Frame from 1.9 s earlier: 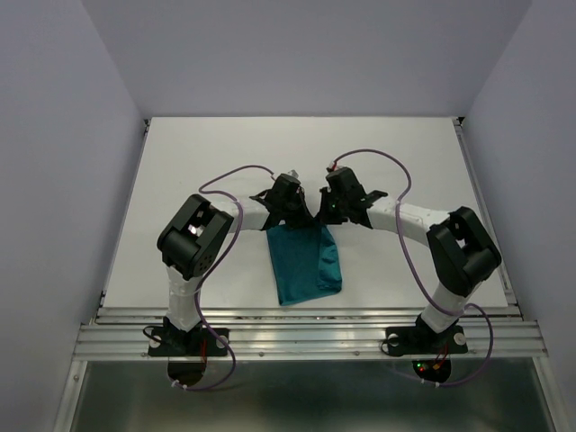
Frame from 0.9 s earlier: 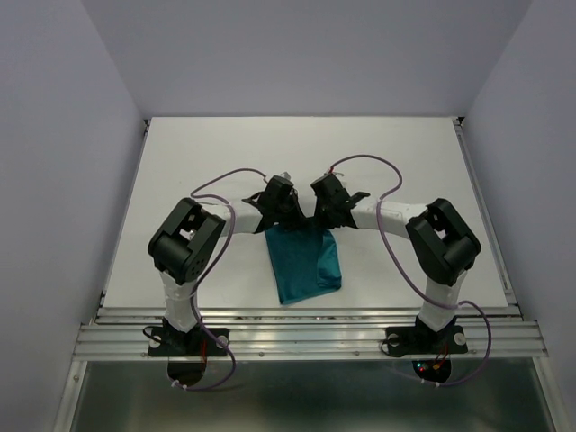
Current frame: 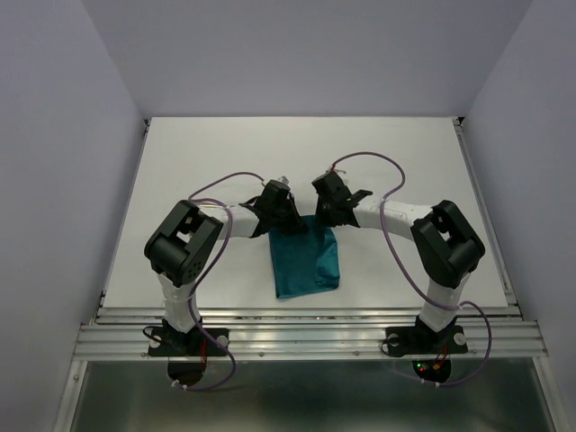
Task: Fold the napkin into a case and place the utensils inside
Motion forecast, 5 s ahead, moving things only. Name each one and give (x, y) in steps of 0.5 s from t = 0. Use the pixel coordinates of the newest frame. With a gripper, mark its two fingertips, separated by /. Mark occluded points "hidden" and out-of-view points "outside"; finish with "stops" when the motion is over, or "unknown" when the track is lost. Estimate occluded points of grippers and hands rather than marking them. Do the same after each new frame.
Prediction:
robot's left gripper: (306, 228)/(306, 228) (307, 228)/(307, 228) (307, 228)/(307, 228) (307, 228)/(307, 228) (307, 228)/(307, 228) (300, 231)/(300, 231) (298, 230)/(298, 230) (306, 221)/(306, 221) (314, 214)/(314, 214) (312, 220)/(312, 220) (309, 219)/(309, 219)
robot's right gripper: (318, 221)/(318, 221) (313, 213)/(313, 213) (311, 219)/(315, 220) (305, 217)/(317, 219) (308, 215)/(311, 215) (306, 221)/(309, 221) (305, 206)/(308, 206) (329, 247)/(332, 248) (330, 263)/(333, 263) (323, 273)/(326, 273) (319, 274)/(321, 275)

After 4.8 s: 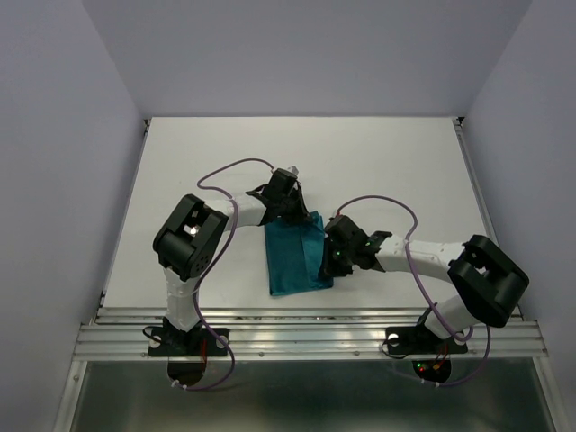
robot's left gripper: (311, 220)/(311, 220) (305, 217)/(305, 217) (302, 213)/(302, 213) (303, 215)/(303, 215) (303, 215)/(303, 215) (304, 214)/(304, 214) (303, 214)/(303, 214) (290, 208)/(302, 205) (283, 209)/(285, 208) (280, 245)/(280, 245) (284, 246)/(284, 246)
robot's right gripper: (319, 274)/(321, 275) (318, 274)/(321, 274) (318, 274)/(321, 274) (322, 270)/(327, 271) (329, 276)/(336, 277) (324, 275)/(326, 275) (323, 272)/(329, 273) (328, 275)/(337, 275) (317, 271)/(330, 269) (312, 280)/(322, 278) (315, 279)/(317, 279)

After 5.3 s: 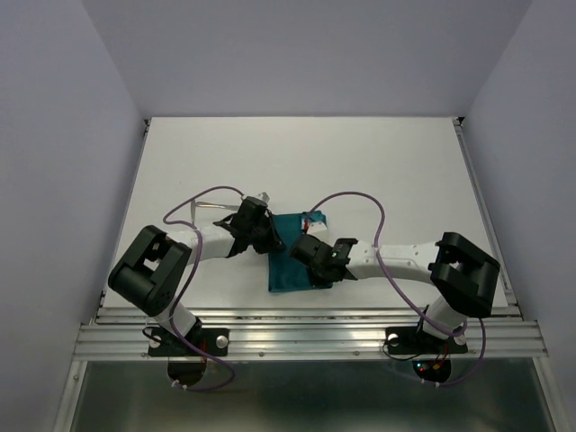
teal cloth napkin: (299, 251) (300, 251) (300, 252) (300, 253) (302, 250) (305, 246) (307, 241) (308, 235) (309, 234) (308, 237) (308, 244)
robot's left gripper: (284, 246)/(284, 246) (285, 246)/(285, 246) (284, 247)/(284, 247) (282, 248)/(282, 248) (282, 245)/(282, 245) (289, 237)/(289, 237) (283, 232)/(284, 232) (269, 246)/(287, 242) (279, 242)/(289, 240) (275, 223)/(288, 220) (278, 225)/(291, 222)
robot's right gripper: (315, 278)/(315, 278) (313, 276)/(313, 276) (305, 271)/(319, 268) (329, 215)/(329, 215) (323, 216)/(323, 216) (318, 218)/(318, 218) (322, 207)/(322, 207) (324, 205)/(324, 205) (325, 206)/(325, 206) (326, 206)/(326, 206) (332, 220)/(332, 220)

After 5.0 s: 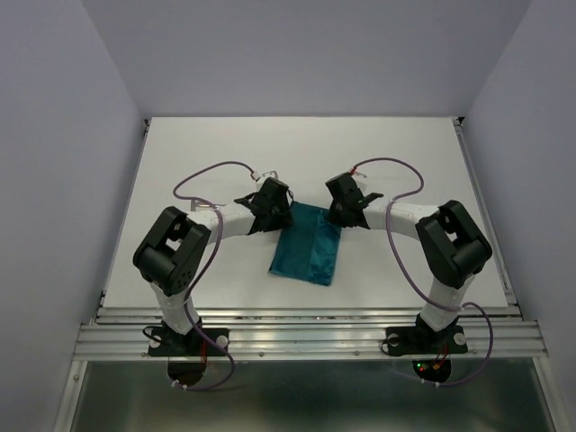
robot's left gripper: (279, 225)/(291, 222) (287, 219)/(298, 217) (292, 217)/(292, 217) (303, 201)/(303, 201) (316, 215)/(316, 215) (320, 225)/(320, 225) (293, 217)/(309, 213) (285, 210)/(298, 207) (284, 207)/(298, 205) (293, 208)/(299, 207) (298, 209)/(298, 209)

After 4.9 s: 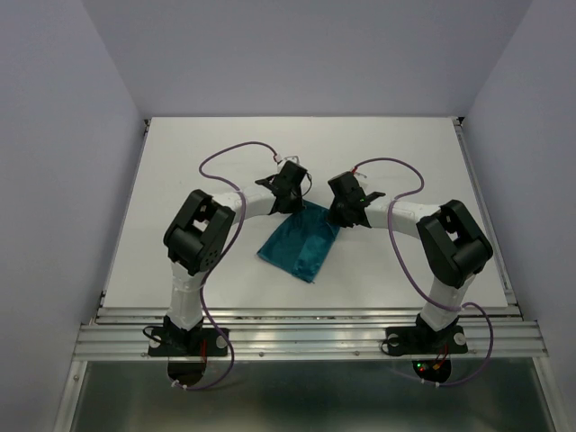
robot's left gripper: (298, 209)/(298, 209) (298, 210)/(298, 210) (311, 208)/(311, 208) (325, 217)/(325, 217) (326, 222)/(326, 222) (327, 221)/(327, 221) (329, 221)/(329, 221) (329, 221)/(329, 221) (331, 221)/(331, 221) (331, 222)/(331, 222) (322, 221)/(334, 220)
robot's right gripper: (331, 220)/(331, 220) (331, 220)/(331, 220) (330, 220)/(330, 220) (330, 220)/(330, 220) (330, 220)/(330, 220) (338, 204)/(357, 214) (327, 213)/(348, 223) (327, 210)/(346, 220) (331, 210)/(345, 218) (338, 216)/(340, 217) (339, 217)/(339, 217)

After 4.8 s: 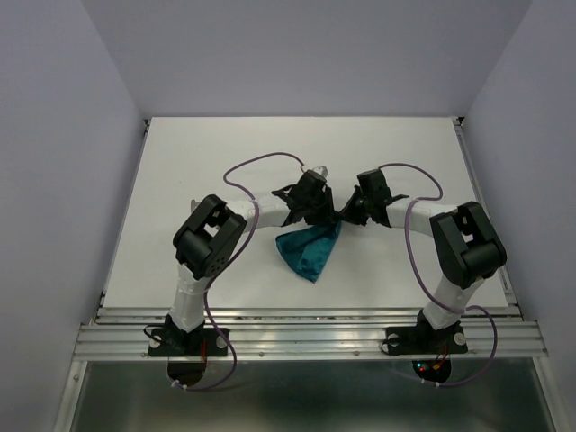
robot's left gripper: (327, 221)/(336, 220) (315, 217)/(327, 216) (282, 225)/(282, 225) (301, 240)/(301, 240) (317, 248)/(317, 248) (322, 255)/(322, 255) (322, 252)/(322, 252) (320, 254)/(320, 254) (311, 267)/(311, 267) (310, 261)/(310, 261) (302, 274)/(302, 274)
robot's right gripper: (339, 217)/(339, 217) (339, 217)/(339, 217) (339, 217)/(339, 217) (340, 217)/(340, 217) (340, 217)/(340, 217) (333, 209)/(352, 220) (326, 239)/(344, 246) (326, 248)/(328, 249) (327, 248)/(328, 249) (331, 253)/(331, 253) (320, 272)/(320, 272)

